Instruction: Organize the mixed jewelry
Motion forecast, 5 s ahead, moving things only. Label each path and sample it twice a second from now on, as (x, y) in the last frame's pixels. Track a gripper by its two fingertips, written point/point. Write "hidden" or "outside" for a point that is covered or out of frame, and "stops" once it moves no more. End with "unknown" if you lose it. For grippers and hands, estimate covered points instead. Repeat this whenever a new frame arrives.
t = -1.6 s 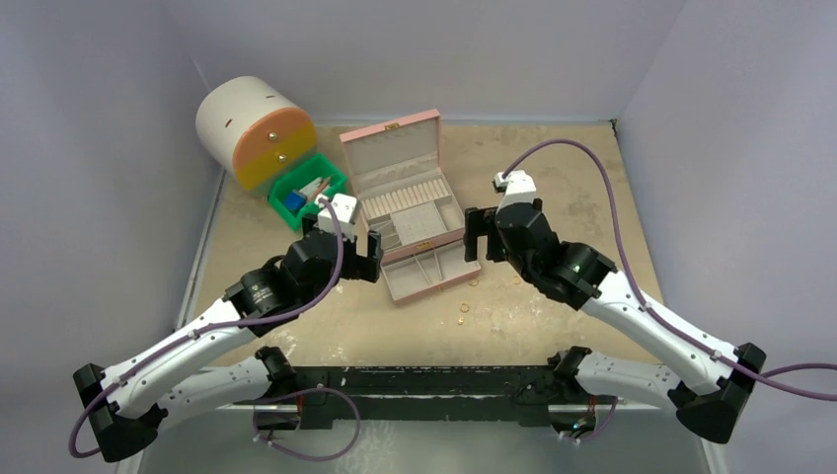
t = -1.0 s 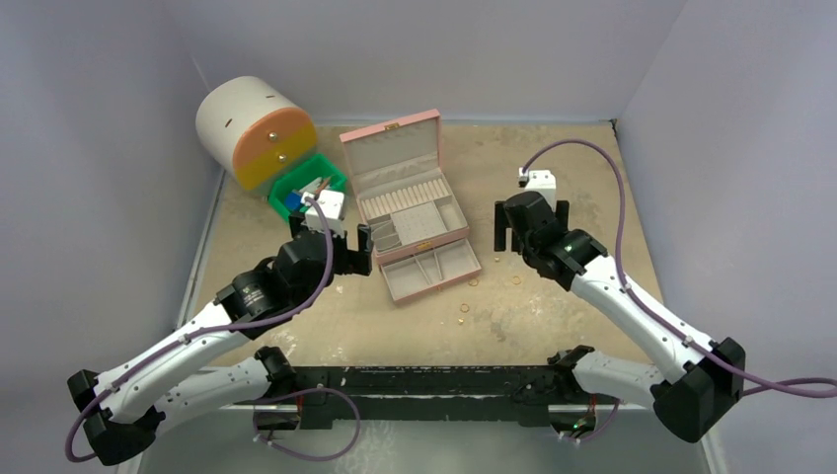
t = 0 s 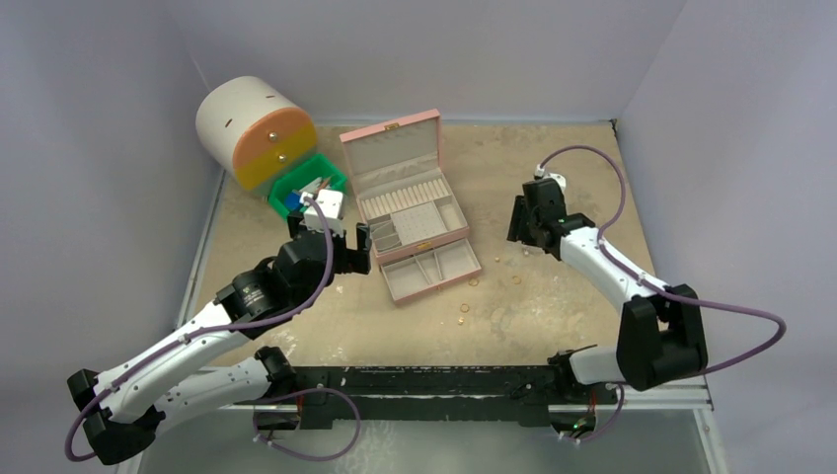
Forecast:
robot's right gripper: (516, 233)/(539, 237) (517, 241)/(532, 244) (518, 242)/(528, 244) (523, 242)/(523, 242) (525, 234)/(526, 234) (532, 212)/(547, 218) (540, 210)/(557, 220) (543, 202)/(556, 211) (541, 203)/(552, 210) stops

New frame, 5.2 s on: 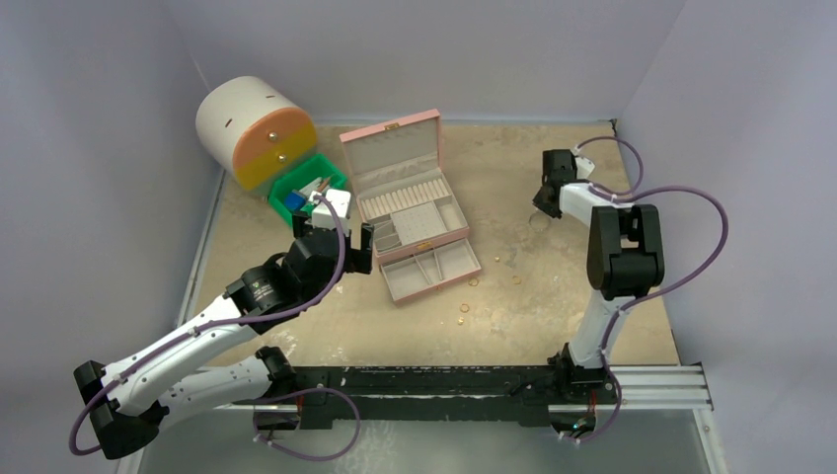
thin silver bracelet: (538, 220) (534, 218) (505, 227) (480, 239) (464, 253) (453, 260) stops
robot's right gripper: (545, 207)/(548, 209) (542, 202)/(546, 204) (500, 204)/(505, 205) (478, 223)/(482, 223) (454, 234)/(458, 233) (445, 241)/(449, 240) (447, 245)/(452, 244) (449, 243)/(458, 241) (468, 247)/(477, 246) (464, 277)/(470, 276) (442, 294)/(450, 293)

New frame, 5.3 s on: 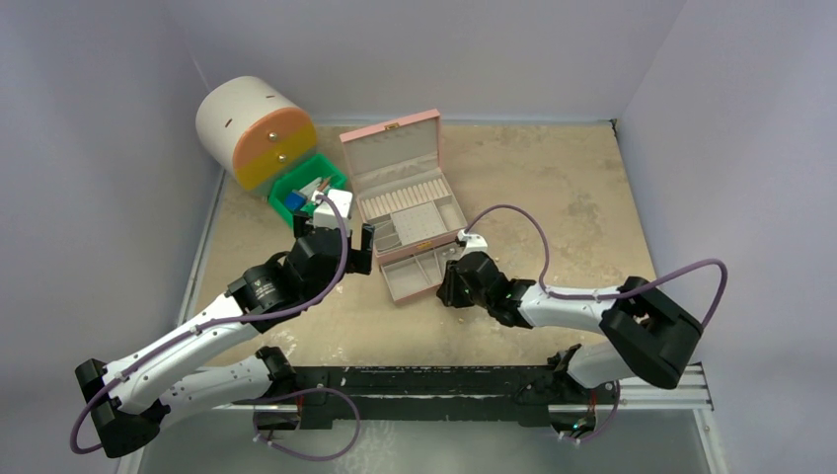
pink jewelry box drawer: (430, 271) (429, 268) (427, 264) (425, 259) (422, 252) (420, 247) (418, 242) stops
robot's right gripper: (438, 292)/(445, 291) (432, 288)/(439, 287) (435, 287)/(436, 287) (431, 279)/(432, 279) (427, 269)/(428, 269) (426, 260)/(427, 260) (422, 253)/(427, 253) (418, 251)/(424, 251) (418, 249)/(424, 248) (418, 249)/(424, 248) (432, 236)/(439, 234)

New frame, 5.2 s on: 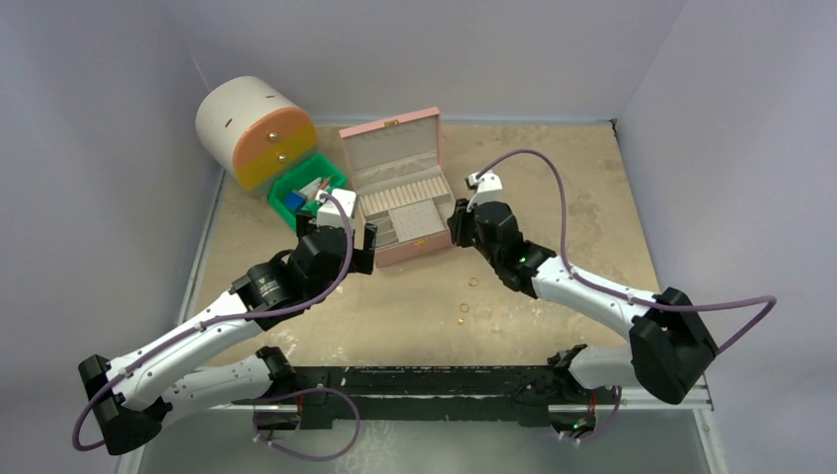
pink jewelry box: (400, 190) (400, 190) (400, 190) (401, 190) (412, 197) (391, 222) (388, 227) (392, 221) stops
pink jewelry box drawer: (416, 237) (416, 237) (416, 237) (416, 237) (424, 245) (409, 272) (408, 277) (412, 272) stops
robot's right gripper: (449, 219)/(457, 217) (458, 206)/(465, 204) (454, 208)/(462, 207) (459, 212)/(459, 212) (466, 224)/(466, 224) (446, 244)/(446, 244) (443, 247)/(443, 247) (453, 236)/(453, 236) (451, 234)/(460, 230) (474, 223)/(488, 220) (496, 246)/(507, 246)

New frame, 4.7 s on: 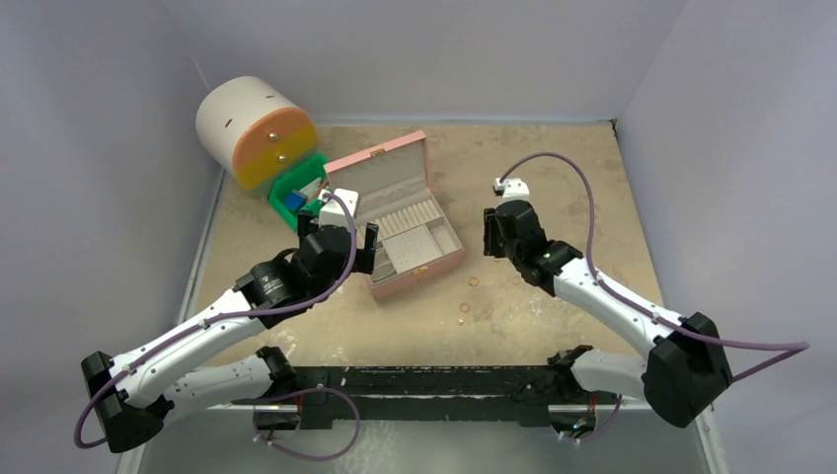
small stud earring: (497, 259) hidden hidden hidden hidden (479, 244) (441, 241) (425, 244) (413, 254) (412, 258) (413, 262)
robot's left gripper: (327, 233)/(369, 242) (327, 234)/(370, 243) (327, 234)/(370, 243) (327, 234)/(370, 243) (327, 234)/(370, 243) (335, 235)/(378, 245) (368, 244)/(403, 251) (406, 252)/(420, 256) (414, 255)/(416, 258) stops
robot's right gripper: (486, 236)/(499, 234) (495, 250)/(505, 250) (494, 252)/(501, 252) (496, 252)/(498, 252) (497, 248)/(497, 248) (482, 236)/(482, 236) (443, 238)/(443, 238) (428, 240)/(428, 240) (412, 249)/(412, 249) (410, 255)/(410, 255) (414, 256)/(414, 256)

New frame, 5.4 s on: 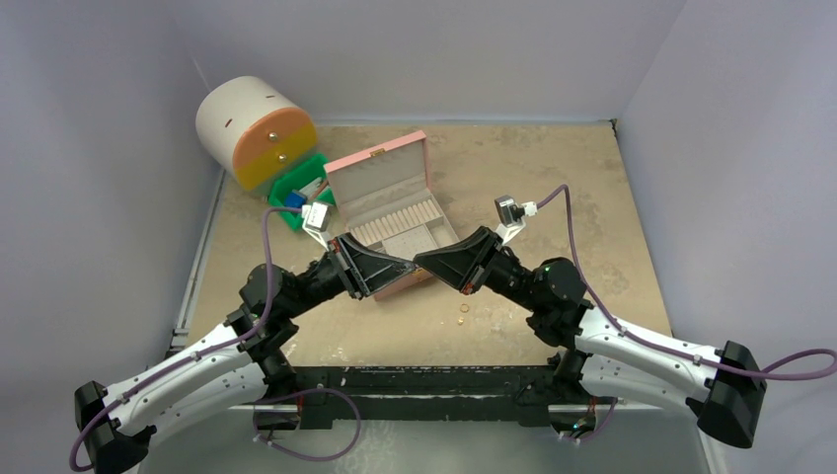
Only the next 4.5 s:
robot's left gripper: (413, 263)/(413, 264) (411, 265)/(411, 265) (411, 264)/(412, 265) (405, 250)/(408, 250) (395, 251)/(398, 252) (399, 248)/(402, 249) (406, 246)/(409, 247) stops
robot's right gripper: (415, 257)/(415, 257) (414, 259)/(414, 258) (432, 251)/(436, 248) (458, 256)/(467, 255) (469, 263)/(478, 263) (469, 264)/(478, 264) (463, 264)/(473, 263) stops

